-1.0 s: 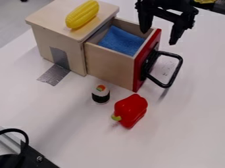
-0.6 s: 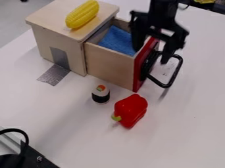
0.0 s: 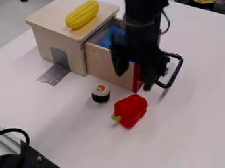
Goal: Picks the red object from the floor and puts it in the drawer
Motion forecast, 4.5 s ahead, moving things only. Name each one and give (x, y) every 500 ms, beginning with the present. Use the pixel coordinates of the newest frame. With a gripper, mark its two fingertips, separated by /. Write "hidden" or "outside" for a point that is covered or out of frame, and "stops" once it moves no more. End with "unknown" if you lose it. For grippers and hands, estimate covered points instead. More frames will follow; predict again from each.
red bell pepper: (130, 111) (130, 111) (131, 111) (137, 100) (132, 55) (127, 21) (124, 29) (120, 38) (118, 43) (118, 46)
black robot gripper: (120, 75)/(147, 90) (114, 100)/(138, 117) (115, 107)/(138, 125) (120, 96)/(143, 114) (115, 54)/(141, 67) (110, 21)/(138, 31) (107, 29)/(132, 38) (105, 37)/(129, 47) (103, 35)/(127, 45) (102, 25)/(127, 35)

